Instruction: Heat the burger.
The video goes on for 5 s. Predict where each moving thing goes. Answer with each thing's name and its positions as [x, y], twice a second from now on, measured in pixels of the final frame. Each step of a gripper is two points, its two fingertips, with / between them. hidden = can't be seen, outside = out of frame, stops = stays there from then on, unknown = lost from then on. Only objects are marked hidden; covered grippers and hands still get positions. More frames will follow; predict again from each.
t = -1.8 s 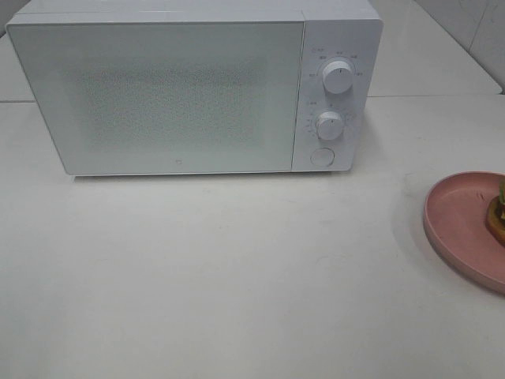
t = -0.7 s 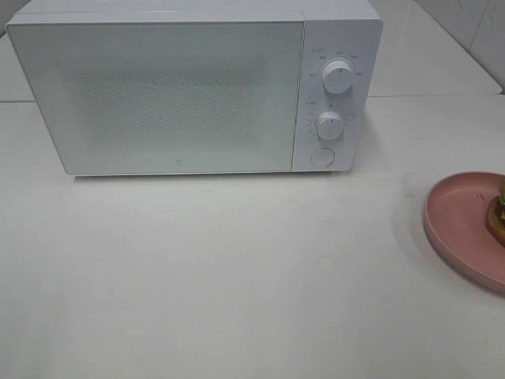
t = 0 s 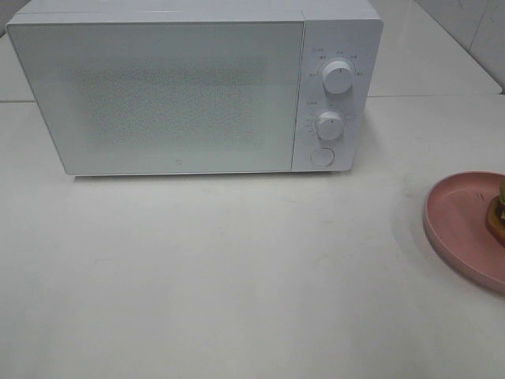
black robot gripper: outside [478, 79]/[503, 75] [425, 87]/[473, 81] [372, 99]/[441, 92] [350, 125]/[418, 123] [339, 145]/[401, 151] [361, 118]/[383, 177] [382, 145]/[375, 173] [367, 175]/[362, 188] [347, 166]/[344, 178] [334, 158]/[332, 169]

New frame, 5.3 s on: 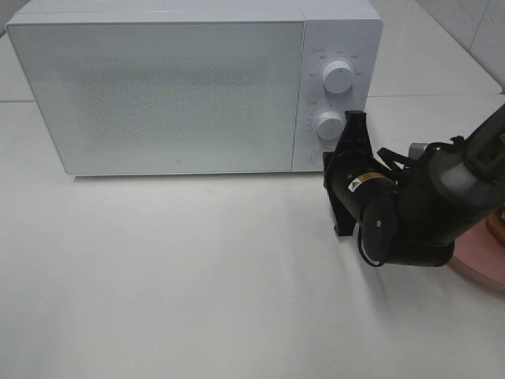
white microwave door: [167, 100] [167, 100] [167, 100] [156, 120] [138, 142] [109, 163] stops
black robot gripper: [332, 154]/[331, 163] [323, 153]/[322, 161] [322, 152]/[321, 160] [321, 152]/[320, 160] [320, 152]/[319, 159] [322, 151]/[321, 159] [324, 157]/[324, 165] [321, 167]/[326, 185] [313, 169]/[329, 211] [322, 216]/[350, 236] [365, 240]/[396, 230]

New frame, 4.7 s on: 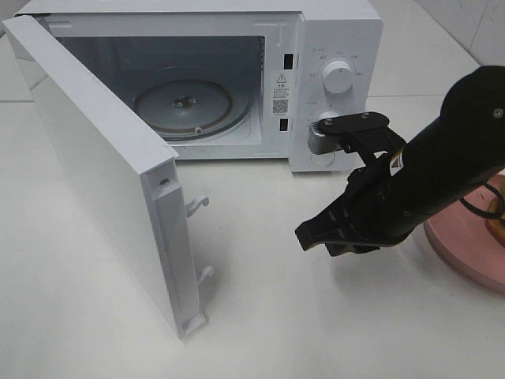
pink plate: [502, 231] [502, 231] [502, 231] [502, 231] [502, 231] [503, 231] [503, 231] [503, 218] [503, 205] hidden hidden
black robot gripper: [330, 246]/[363, 246] [388, 235]/[418, 220] [415, 226]/[453, 208] [410, 241]/[458, 221] [406, 255]/[462, 233] [424, 255]/[460, 237] [444, 252]/[458, 240] [458, 245]/[470, 234] [476, 240]/[485, 231] [492, 262]/[501, 252] [489, 261]/[495, 250]

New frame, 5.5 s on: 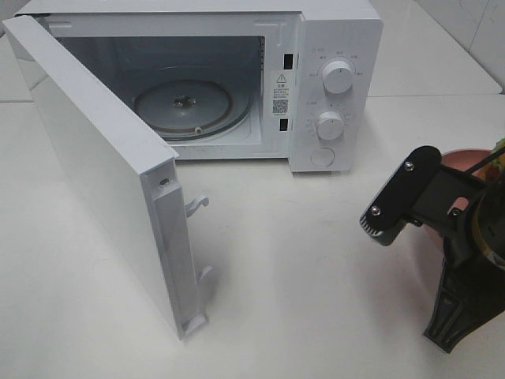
pink plate: [497, 208] [466, 199] [424, 194] [380, 192] [344, 190] [331, 191] [317, 192] [312, 181] [291, 175] [265, 163] [239, 150]
burger: [503, 170] [484, 158] [429, 152] [372, 149] [333, 144] [315, 149] [298, 153] [291, 142] [274, 136] [248, 127] [221, 117]
black robot gripper: [486, 261]/[488, 249] [474, 249]/[475, 237] [454, 237]/[454, 225] [423, 227]/[424, 215] [397, 219]/[399, 207] [392, 217]/[394, 205] [387, 215]/[388, 203] [385, 198]/[387, 186] [362, 183]/[364, 172] [331, 166]/[332, 155] [298, 149]/[300, 138]

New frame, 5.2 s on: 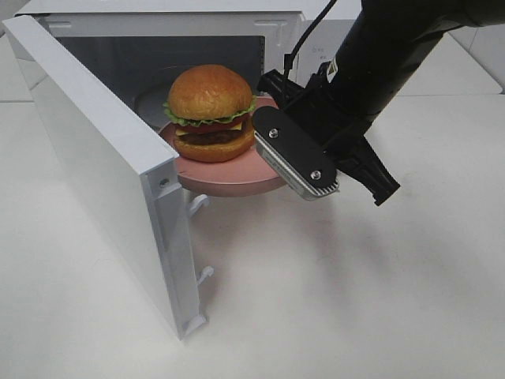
pink plate: [229, 145] [212, 138] [196, 130] [184, 115] [181, 110] [180, 107] stops
burger: [211, 114] [192, 108] [174, 102] [162, 86] [160, 83] [161, 80] stops
black robot gripper: [286, 142]/[287, 132] [266, 133]/[267, 124] [245, 125]/[247, 115] [230, 111]/[232, 102] [223, 107]/[225, 98] [218, 109]/[220, 99] [213, 111]/[215, 99] [216, 116]/[217, 93] [219, 121]/[220, 86] [233, 129]/[235, 75] [265, 141]/[266, 72]

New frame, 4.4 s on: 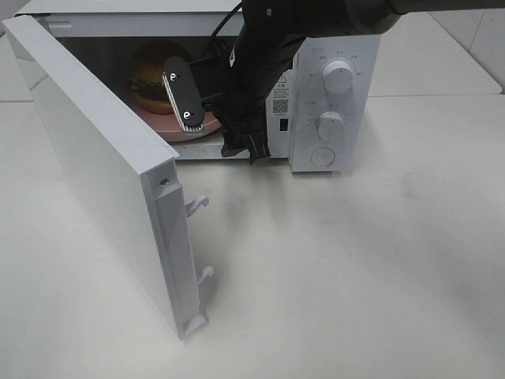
black robot gripper: [228, 128]/[230, 76] [255, 136]/[256, 72] [304, 164]/[309, 74] [347, 180]/[383, 146] [382, 192]/[443, 204] outside outside outside outside outside outside

